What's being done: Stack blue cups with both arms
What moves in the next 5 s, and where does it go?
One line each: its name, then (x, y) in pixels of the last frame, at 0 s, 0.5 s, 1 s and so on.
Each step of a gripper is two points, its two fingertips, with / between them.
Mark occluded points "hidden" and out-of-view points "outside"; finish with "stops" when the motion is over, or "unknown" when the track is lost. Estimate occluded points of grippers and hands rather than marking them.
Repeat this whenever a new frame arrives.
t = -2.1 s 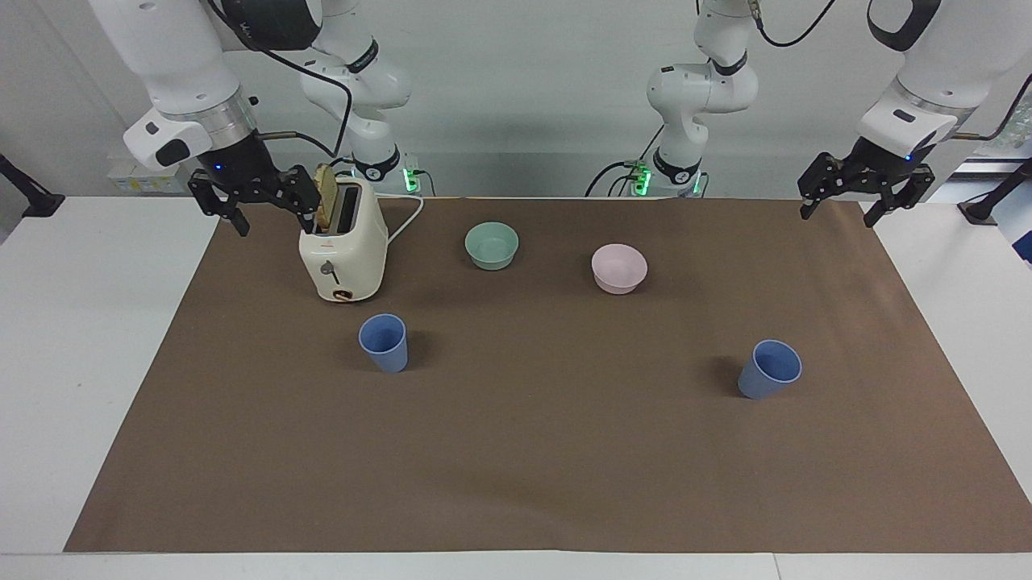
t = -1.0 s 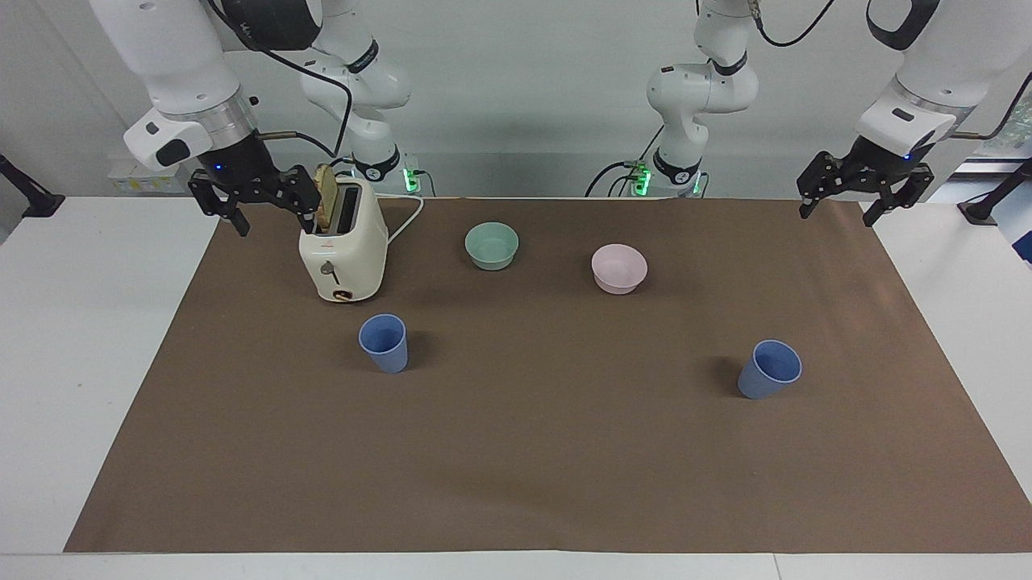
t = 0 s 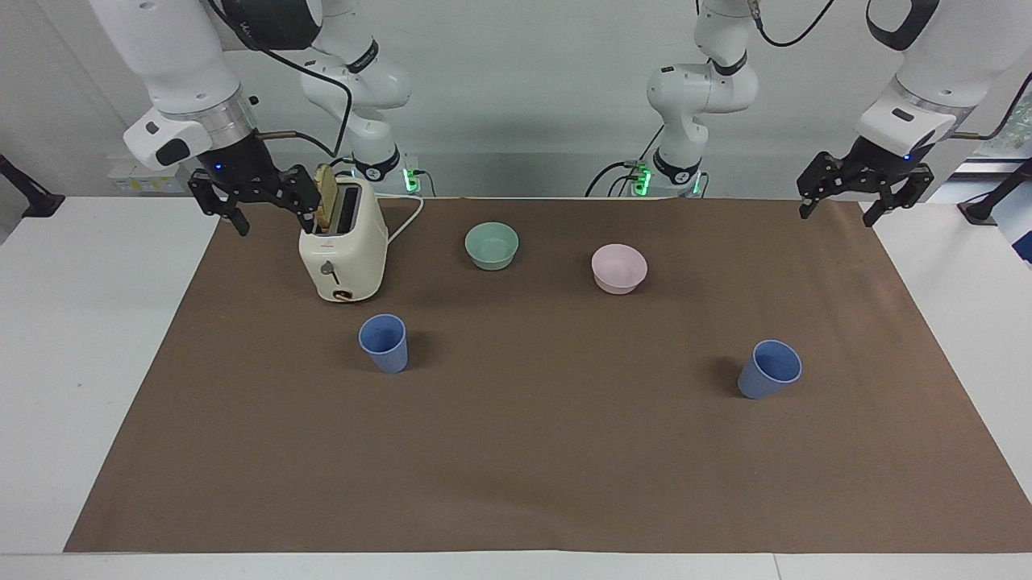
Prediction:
blue cup: (769, 369) (769, 369) (769, 369) (769, 369) (769, 369) (769, 369) (764, 368) (714, 356) (595, 331) (582, 332) (582, 332)
robot's left gripper: (808, 215)/(868, 221) (810, 217)/(870, 224) (810, 219)/(870, 225) (804, 261)/(862, 266) (790, 318)/(843, 322) (774, 365)/(822, 368) (790, 371)/(802, 371) (728, 359)/(731, 359) (610, 333)/(613, 334) (589, 331)/(617, 336) (637, 312)/(687, 320)

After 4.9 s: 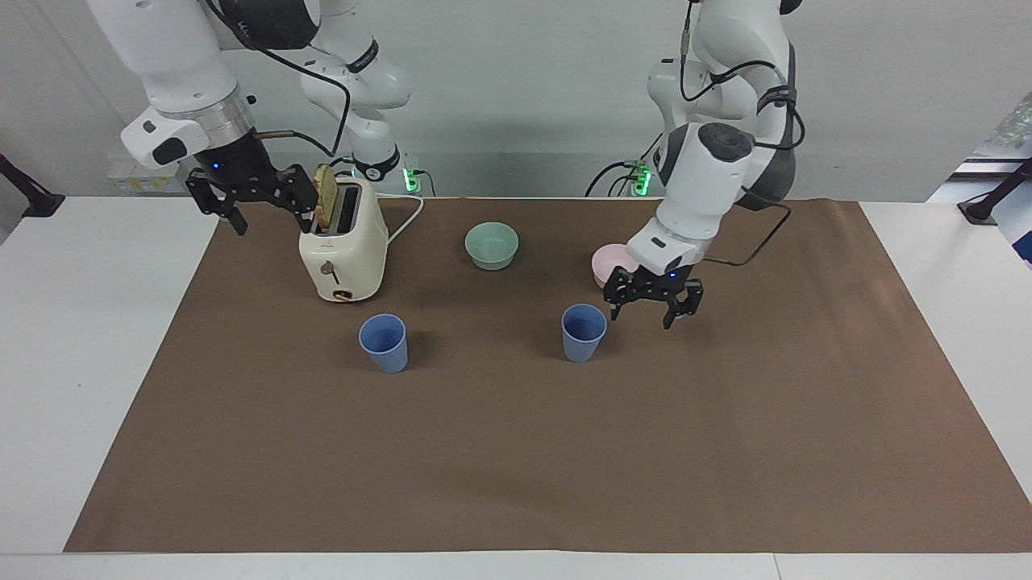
blue cup: (384, 342) (384, 342) (384, 342) (384, 342) (384, 342) (386, 340) (417, 325) (508, 301) (578, 280) (585, 300) (584, 311)
robot's left gripper: (614, 320)/(662, 328) (738, 275)/(793, 281) (807, 225)/(866, 228) (810, 215)/(870, 221) (806, 211)/(864, 215) stops
robot's right gripper: (246, 231)/(306, 229) (247, 232)/(306, 230) (274, 277)/(326, 277) (324, 322)/(371, 323) (340, 332)/(377, 333) (366, 335)/(368, 335) (384, 320)/(386, 320) (489, 290)/(492, 291) (555, 272)/(557, 272) (561, 291)/(564, 291) (556, 291)/(573, 290)

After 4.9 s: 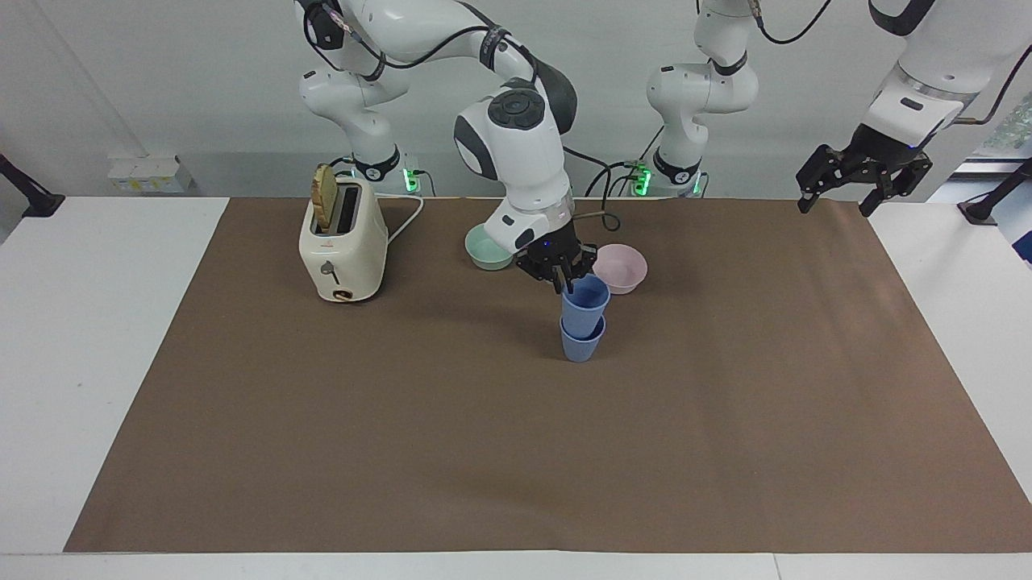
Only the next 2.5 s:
blue cup: (584, 306) (584, 327) stops
robot's right gripper: (560, 291)/(568, 290) (537, 289)/(583, 287) (465, 277)/(517, 281) (349, 254)/(405, 258) (248, 236)/(309, 240) (209, 233)/(267, 239)

